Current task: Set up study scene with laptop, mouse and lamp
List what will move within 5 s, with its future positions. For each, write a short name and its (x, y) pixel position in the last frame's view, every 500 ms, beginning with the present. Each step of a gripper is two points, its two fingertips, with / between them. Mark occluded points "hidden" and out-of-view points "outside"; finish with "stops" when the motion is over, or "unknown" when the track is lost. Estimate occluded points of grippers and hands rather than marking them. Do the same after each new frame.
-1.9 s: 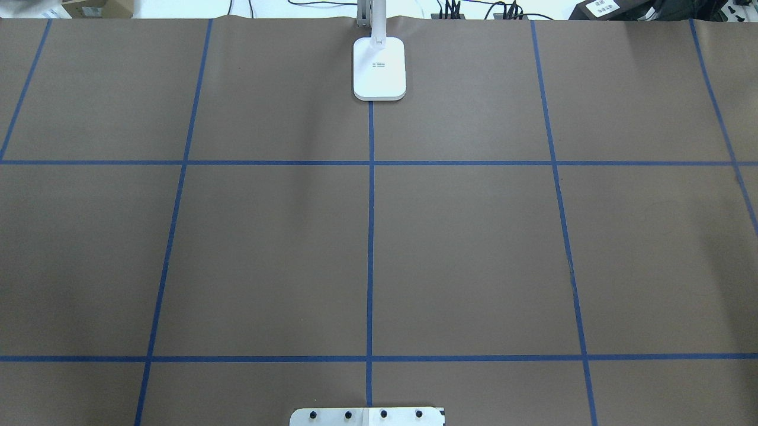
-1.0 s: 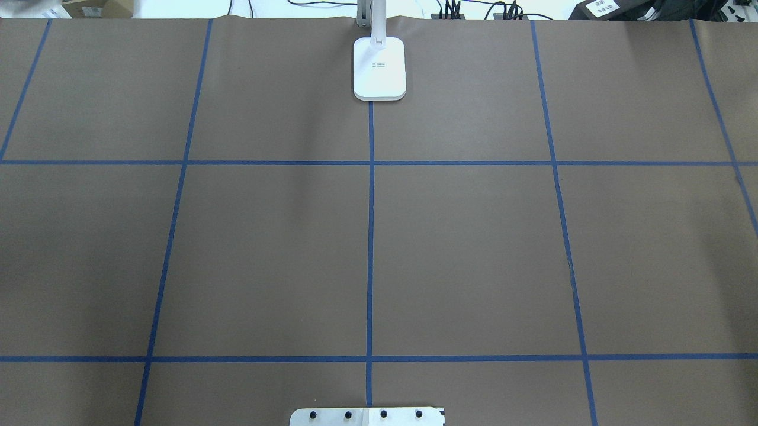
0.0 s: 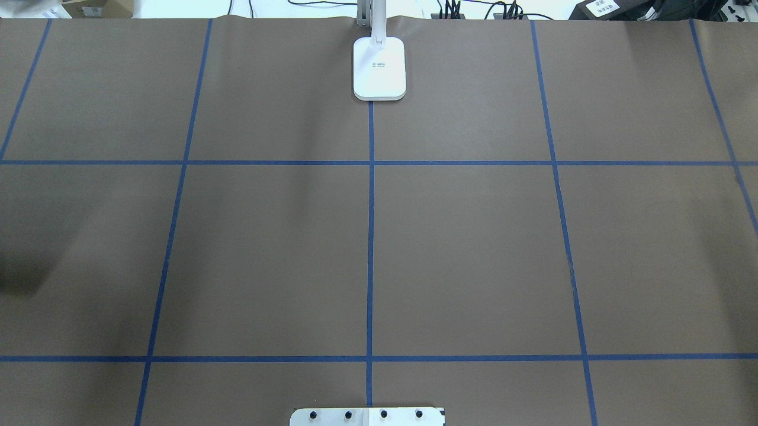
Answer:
gray open laptop: hidden (19, 154) (99, 137) (187, 118) (259, 119) (284, 132) (290, 136) stops
robot's left gripper: outside outside (25, 35)/(26, 32) (145, 34)/(146, 31) (234, 44)/(234, 41) (273, 62)/(274, 60) (280, 68)/(280, 65) (285, 74)/(285, 71) (284, 79)/(286, 63) (256, 84)/(264, 36) (140, 92)/(163, 40)

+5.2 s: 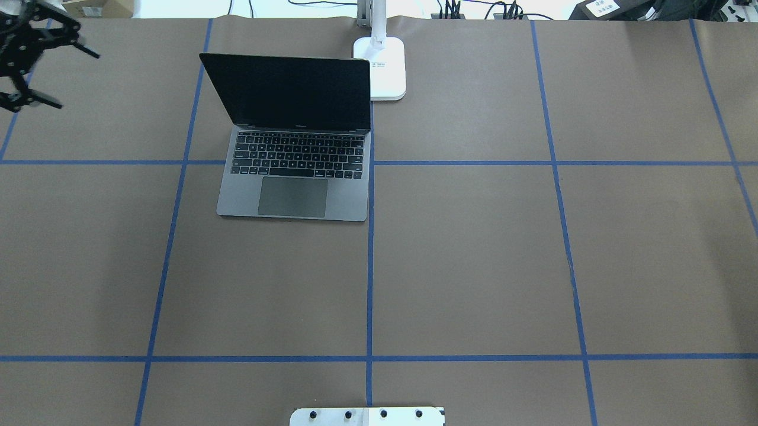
robot's left gripper: (69, 102)/(101, 57) outside outside outside outside outside outside outside outside stops

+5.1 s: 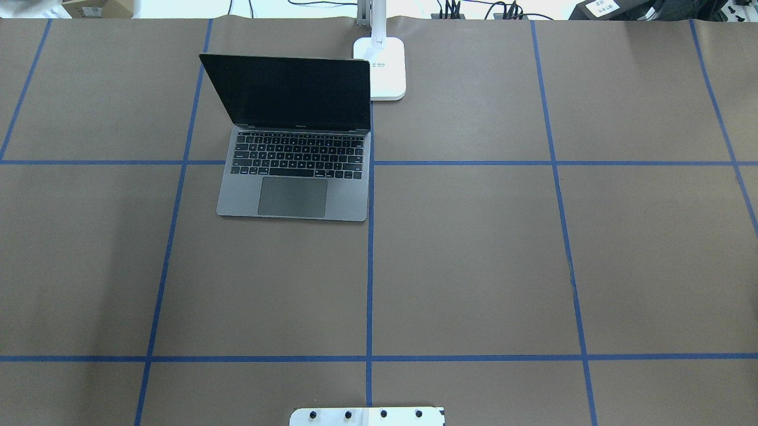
robot's right gripper: outside outside outside outside outside outside outside outside outside outside (689, 164)/(689, 164)

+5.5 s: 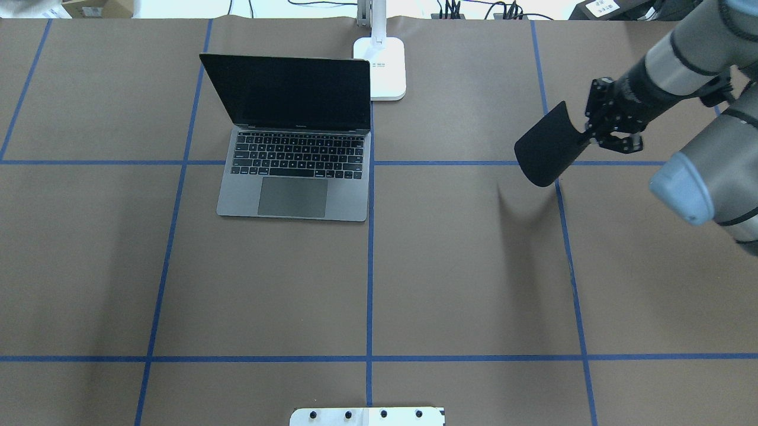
black mouse pad: (551, 146) (481, 160) (451, 162) (444, 160) (449, 153) (456, 151) (443, 163) (438, 170) (434, 178) (435, 185) (435, 185)
robot's right gripper: (572, 144)/(572, 144) (498, 162)/(498, 162) (467, 150)/(467, 151) (450, 135)/(451, 136) (449, 125)/(449, 126) (457, 122)/(457, 122) (429, 136)/(429, 136) (421, 142)/(421, 142) (432, 138)/(434, 154) (434, 116)/(442, 156) (452, 120)/(472, 158)

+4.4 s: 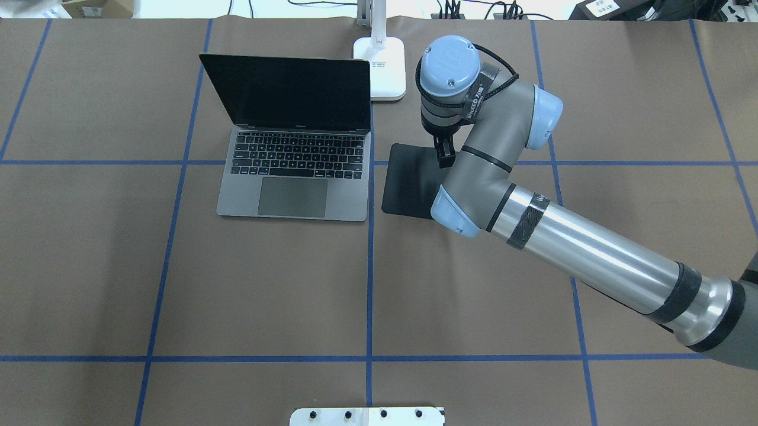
robot's right gripper: (435, 119)/(442, 157) (443, 117)/(460, 156) (500, 131)/(537, 159) (589, 149)/(642, 157) (675, 168)/(730, 167) (699, 178)/(755, 176) (712, 182)/outside stops

